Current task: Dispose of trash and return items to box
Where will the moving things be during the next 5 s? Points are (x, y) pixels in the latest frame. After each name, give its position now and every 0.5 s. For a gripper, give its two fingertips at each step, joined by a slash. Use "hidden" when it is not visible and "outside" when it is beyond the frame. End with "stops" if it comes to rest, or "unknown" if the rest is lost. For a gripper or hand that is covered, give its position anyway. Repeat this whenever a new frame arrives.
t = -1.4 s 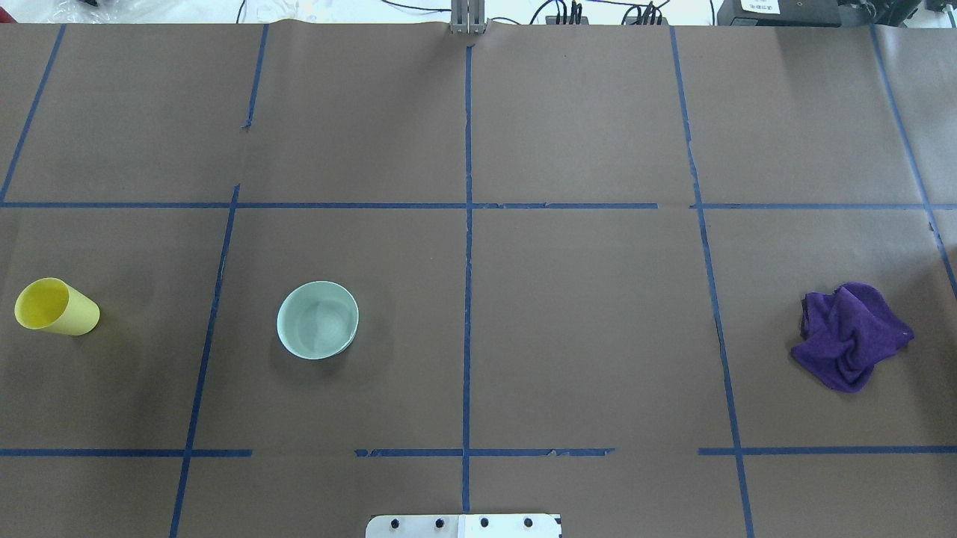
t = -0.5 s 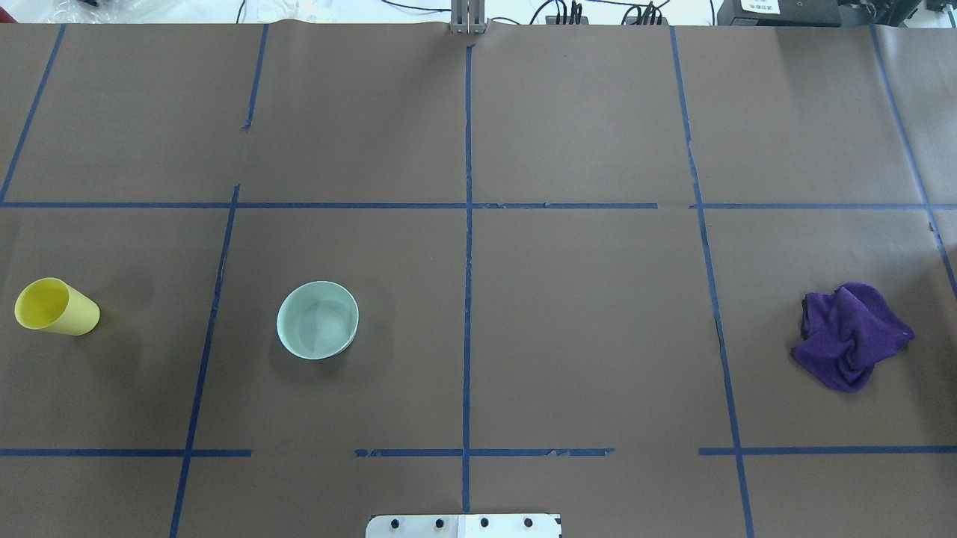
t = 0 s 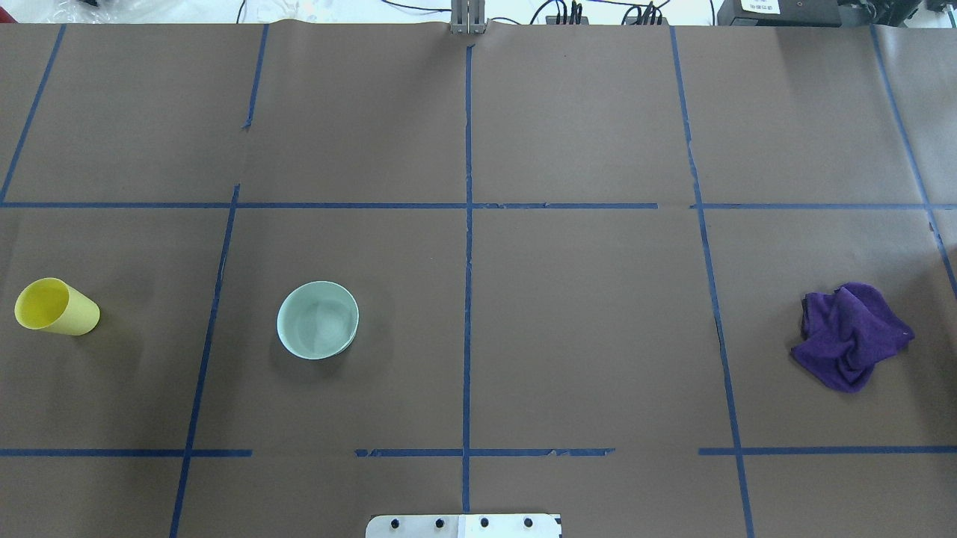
yellow cup: (57, 306) (57, 306) (57, 306) (57, 306) (57, 306) (57, 306) (52, 303) (46, 299) (37, 293) (6, 263) hidden
robot's left gripper: outside outside outside/(20, 297) outside/(45, 303) (2, 310)/(51, 307) (13, 307)/(57, 305) (38, 303)/(43, 302) (34, 301)/(36, 301) (18, 295)/(20, 295) outside outside
robot's right gripper: outside outside outside outside outside outside outside outside outside (945, 253)/outside (880, 291)/(927, 283)

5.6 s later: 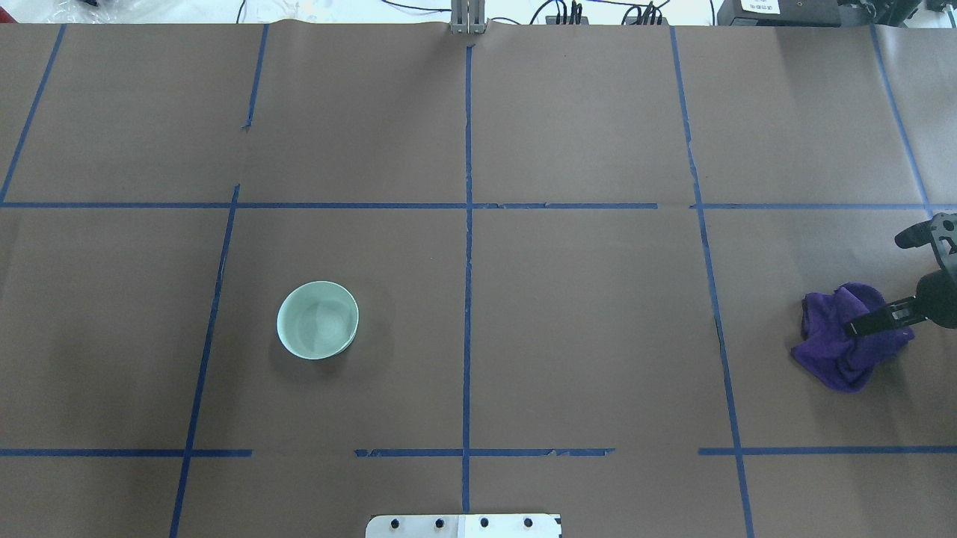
purple cloth: (851, 336) (852, 338) (859, 328) (882, 295) (924, 251) (950, 222) hidden hidden hidden hidden hidden
robot's left gripper: outside outside outside outside outside outside outside outside outside/(33, 221) (80, 266)/(129, 258) (130, 281)/(179, 270)
robot's right gripper: (850, 330)/(897, 315) (853, 344)/(887, 334) (870, 340)/(874, 339) (906, 301)/(911, 300) outside outside outside outside outside outside outside

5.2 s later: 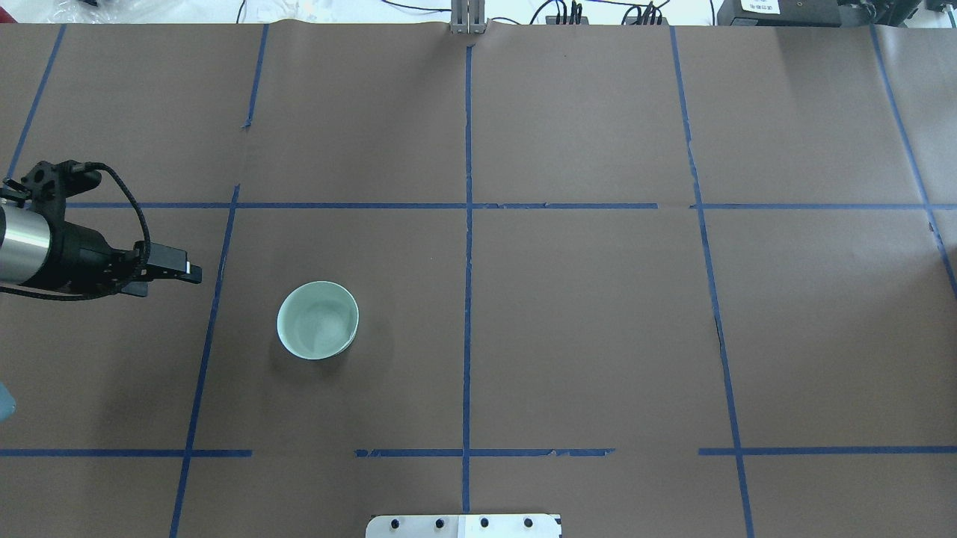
pale green bowl: (317, 320) (317, 320) (317, 320) (317, 320) (317, 320) (318, 318) (314, 303) (280, 262) (225, 228) (163, 203) (92, 176)
robot's left gripper: (153, 288)/(203, 277) (207, 315)/(257, 301) (243, 318)/(298, 306) (259, 330)/(311, 318) (272, 331)/(304, 324) (280, 330)/(295, 326) (288, 318)/(290, 317) (250, 268)/(252, 267) (193, 237)/(195, 237) (133, 208)/(135, 208) (71, 173)/(73, 173)

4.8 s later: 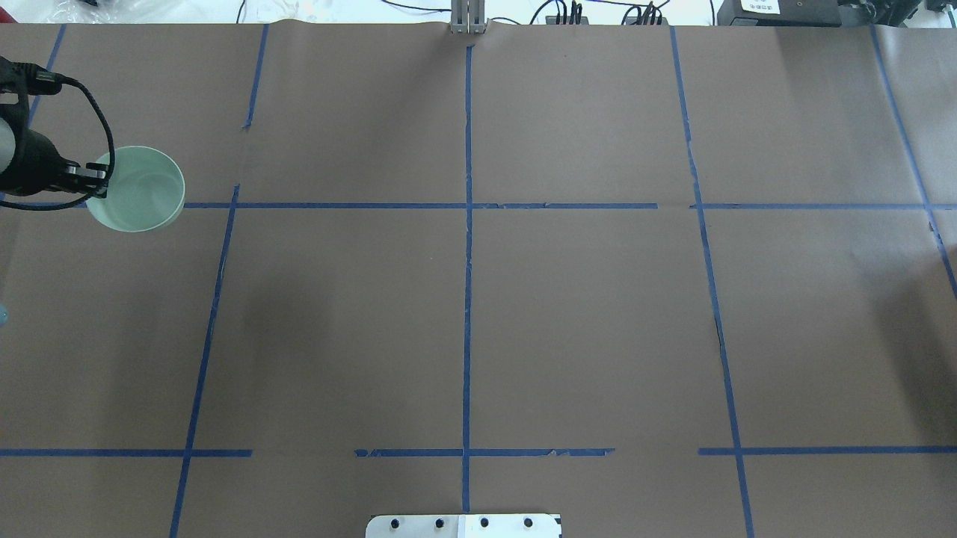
pale green bowl: (135, 188) (41, 161) hidden hidden hidden hidden hidden hidden hidden hidden hidden
robot's left gripper: (104, 191)/(106, 191) (8, 158)/(10, 158) outside outside outside outside outside outside outside outside outside

